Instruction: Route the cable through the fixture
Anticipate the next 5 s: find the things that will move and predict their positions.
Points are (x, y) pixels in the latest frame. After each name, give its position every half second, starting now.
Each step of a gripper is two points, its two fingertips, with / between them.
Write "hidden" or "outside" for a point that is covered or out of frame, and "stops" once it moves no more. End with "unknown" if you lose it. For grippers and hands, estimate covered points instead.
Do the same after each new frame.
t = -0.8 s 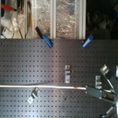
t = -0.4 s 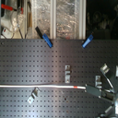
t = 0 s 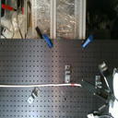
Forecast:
white cable with red marker: (55, 85) (54, 85) (53, 85) (52, 85) (51, 85) (51, 85) (51, 85) (51, 86) (51, 86) (50, 86) (49, 86)
black robot gripper: (84, 85)/(83, 87) (79, 85)/(78, 87) (74, 86)/(73, 87) (71, 86)/(70, 87) (73, 85)/(72, 87) (71, 86)/(70, 88) (72, 86)/(70, 88) (71, 88)/(70, 90) (71, 87)/(69, 89) (69, 86)/(68, 88) (62, 85)/(61, 87)

